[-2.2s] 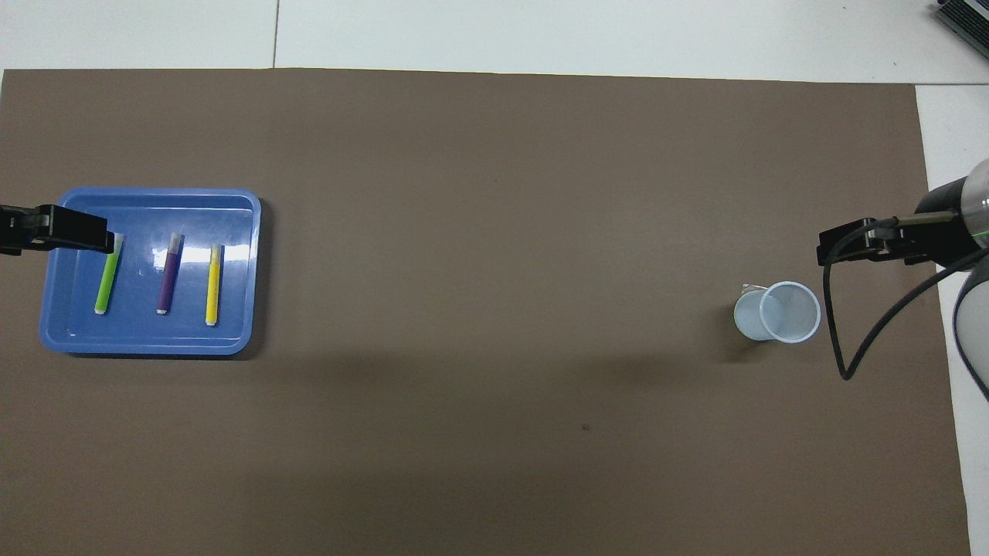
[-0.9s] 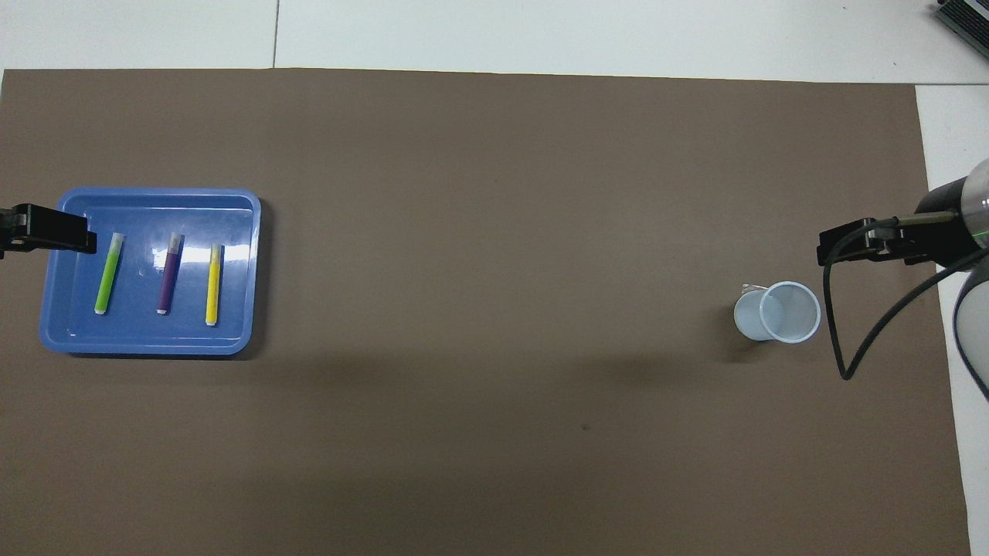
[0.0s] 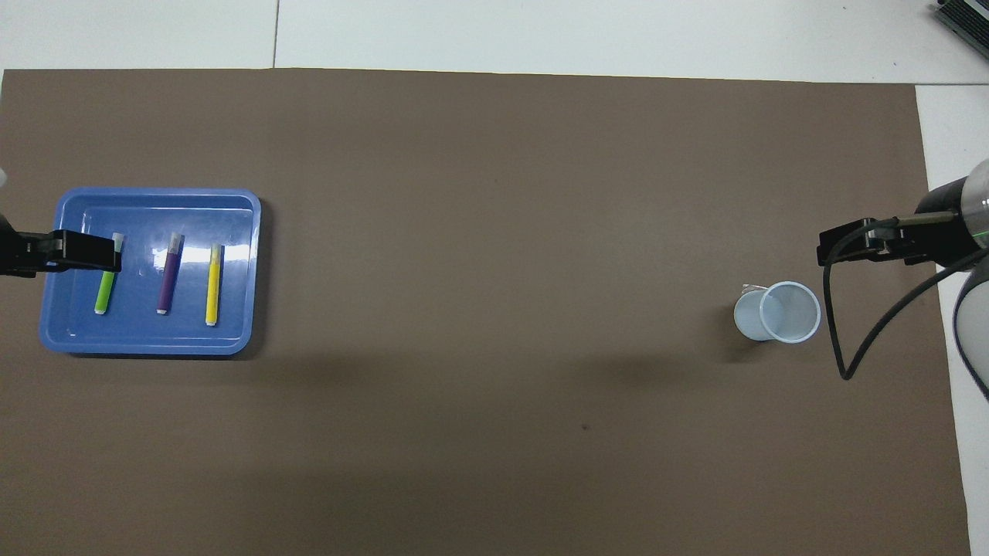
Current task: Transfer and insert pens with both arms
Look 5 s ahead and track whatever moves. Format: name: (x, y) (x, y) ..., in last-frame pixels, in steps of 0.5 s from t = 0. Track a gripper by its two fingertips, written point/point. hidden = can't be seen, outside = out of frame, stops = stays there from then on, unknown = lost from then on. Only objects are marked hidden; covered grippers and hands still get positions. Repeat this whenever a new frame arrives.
yellow pen: (213, 284) (213, 284) (213, 284) (213, 284) (213, 284) (215, 284) (219, 282) (220, 280) (228, 267) (254, 260) (287, 267)
robot's left gripper: (112, 261)/(31, 267) (149, 288)/(77, 294) (188, 288)/(124, 292) (214, 277)/(156, 281) (236, 275)/(185, 278) (234, 275)/(197, 277) (226, 272)/(216, 272) (224, 269)/(215, 270) (230, 249)/(221, 253) (243, 237)/(237, 246) (285, 258)/(281, 269)
robot's right gripper: (906, 255)/(824, 256) (906, 255)/(824, 256) (906, 255)/(824, 256) (906, 255)/(824, 256) (906, 255)/(824, 256) (906, 255)/(824, 256) (906, 255)/(824, 256) (903, 256)/(821, 257) (867, 275)/(788, 281) (770, 303)/(707, 304) (690, 321)/(629, 312)

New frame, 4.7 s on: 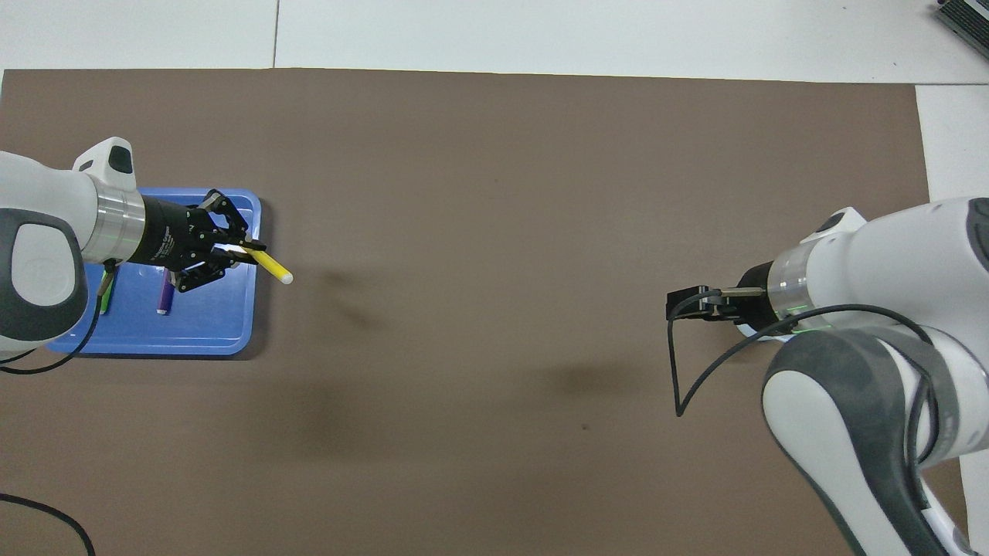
yellow pen: (264, 261) (301, 271) (326, 287) (340, 290) stops
robot's left gripper: (258, 245)/(253, 255) (297, 262)/(294, 274) (321, 279)/(318, 291) (335, 284)/(333, 297) stops
robot's right gripper: (735, 315)/(673, 312) (667, 322)/(610, 305) (539, 324)/(492, 284) (450, 327)/(400, 283) (398, 311)/(350, 274) (385, 292)/(341, 260) (368, 292)/(339, 272) (368, 283)/(351, 271) (365, 278)/(357, 272) (372, 279)/(344, 260) (361, 272)/(359, 270)

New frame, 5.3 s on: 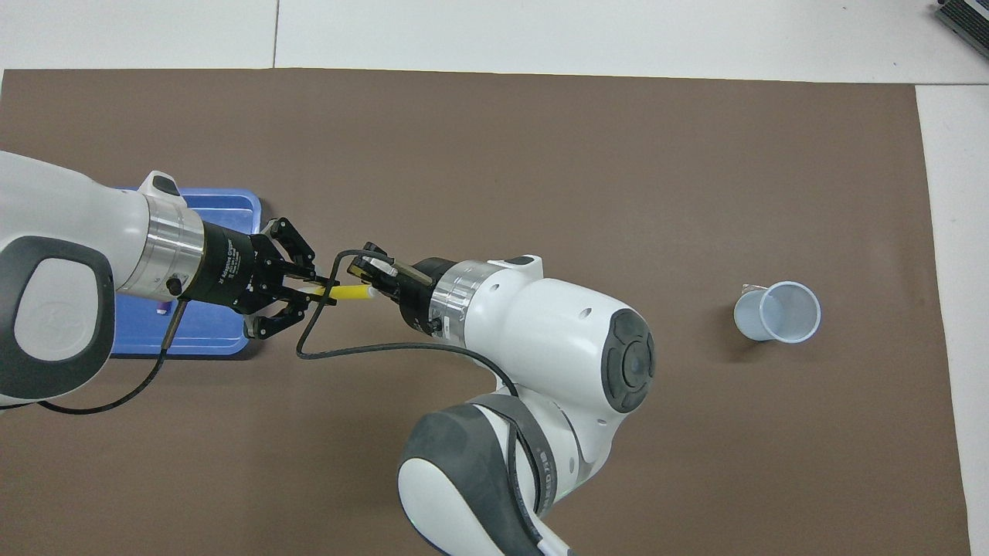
yellow pen: (335, 290) (335, 290) (335, 290) (335, 290) (352, 293) (452, 299) (650, 294) (760, 284) (786, 287) (789, 297) (782, 309)
robot's left gripper: (332, 285)/(330, 298) (333, 285)/(331, 298) (333, 285)/(331, 298) (332, 285)/(330, 298) (333, 284)/(330, 299) (330, 271)/(321, 317) (288, 298)/(255, 325) (184, 287)/(142, 292) (134, 279)/(100, 276) (135, 264)/(103, 262) (157, 256)/(127, 254)
robot's right gripper: (365, 275)/(353, 266) (361, 304)/(319, 279) (355, 294)/(331, 280) (351, 291)/(340, 285) (352, 291)/(341, 285) (454, 288)/(442, 286) (669, 287)/(658, 291) (781, 266)/(773, 275) (798, 270)/(791, 280) (795, 285)/(788, 295) (803, 280)/(779, 311)

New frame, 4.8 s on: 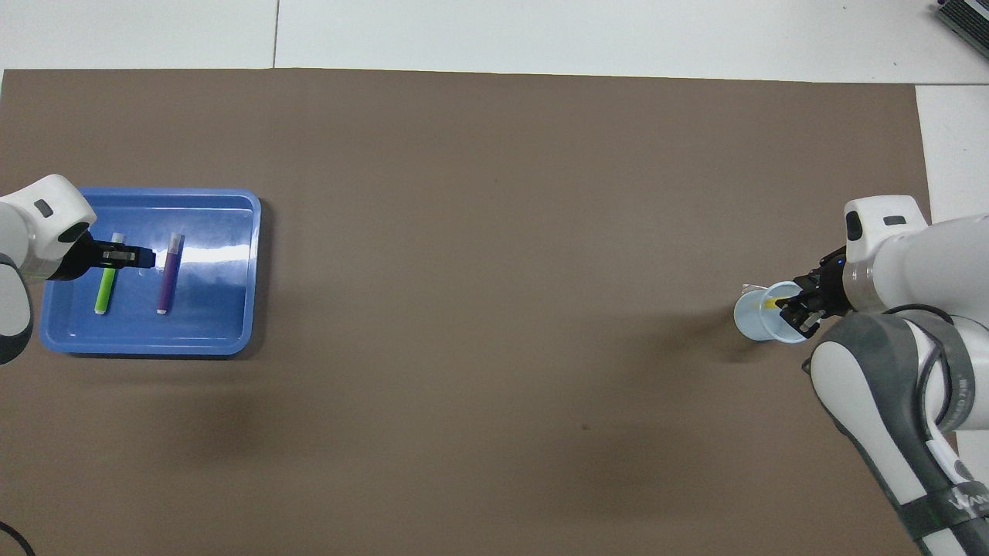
purple pen: (170, 273) (170, 273) (170, 273) (169, 274) (164, 275) (158, 273) (187, 286) (238, 284) (299, 284) (323, 300) (331, 308)
robot's left gripper: (149, 258)/(118, 256) (169, 254)/(136, 251) (177, 253)/(149, 251) (176, 250)/(157, 249) (171, 251)/(162, 251) (165, 248)/(156, 249) (193, 261)/(183, 267) (233, 269)/(227, 280) (290, 274)/(286, 286) (310, 292)/(306, 304) (316, 300)/(312, 312)
robot's right gripper: (796, 286)/(782, 304) (784, 278)/(745, 324) (684, 315)/(629, 334) (606, 327)/(550, 318) (525, 343)/(469, 323) (491, 347)/(436, 324) (490, 347)/(436, 323) (489, 347)/(436, 322) (484, 346)/(432, 317) (449, 352)/(397, 315) (395, 325)/(341, 290)

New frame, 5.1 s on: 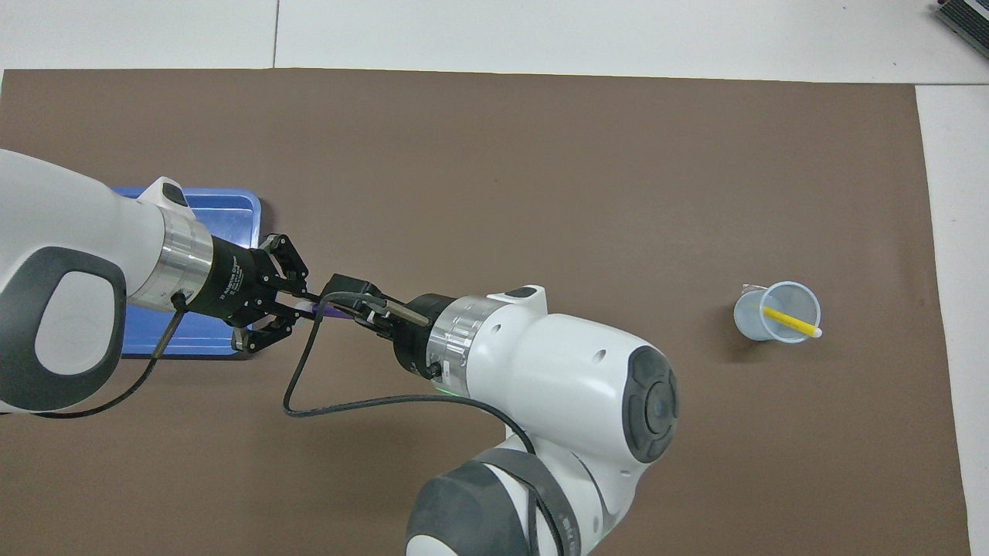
purple pen: (332, 310) (335, 310) (334, 310) (334, 310) (335, 310) (359, 308) (452, 299) (603, 304) (762, 295) (777, 276) (788, 282)
robot's left gripper: (319, 301)/(316, 314) (322, 302)/(319, 315) (321, 302)/(318, 314) (321, 302)/(318, 315) (321, 303)/(318, 316) (322, 286)/(312, 325) (315, 268)/(283, 334) (243, 281)/(187, 316) (146, 293)/(80, 297) (116, 286)/(52, 273) (124, 276)/(65, 263)
robot's right gripper: (381, 326)/(328, 294) (372, 319)/(330, 295) (360, 315)/(336, 301) (357, 313)/(339, 303) (353, 312)/(342, 305) (361, 308)/(350, 302) (465, 290)/(454, 288) (619, 298)/(609, 301) (772, 281)/(764, 291) (787, 253)/(780, 264) (792, 265)/(786, 276)

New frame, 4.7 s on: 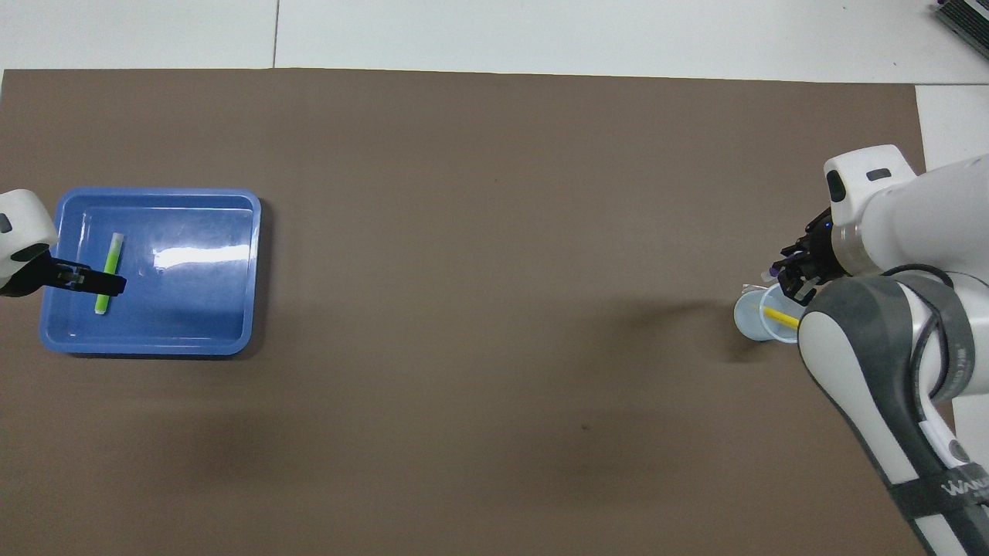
purple pen: (780, 273) (791, 289) (790, 305) (780, 317) hidden hidden hidden hidden hidden hidden hidden
green pen: (108, 273) (108, 273) (108, 273) (108, 273) (108, 273) (107, 273) (110, 277) (124, 276) (161, 279) (226, 271) (278, 287)
robot's left gripper: (117, 283)/(56, 269) (128, 272)/(71, 259) (143, 265)/(89, 252) (131, 263)/(77, 250) (138, 259)/(93, 249) (120, 251)/(109, 248) (121, 252)/(109, 249) (133, 250)/(121, 251) (167, 250)/(155, 256) (222, 250)/(214, 262) (279, 271)/(275, 285)
robot's right gripper: (786, 256)/(780, 266) (796, 273)/(790, 284) (801, 294)/(794, 304) (799, 286)/(779, 319) (735, 283)/(708, 318) (640, 310)/(600, 324) (561, 318)/(513, 314) (531, 332)/(477, 317) (535, 332)/(477, 316) (534, 344)/(474, 332) (524, 335)/(464, 322)

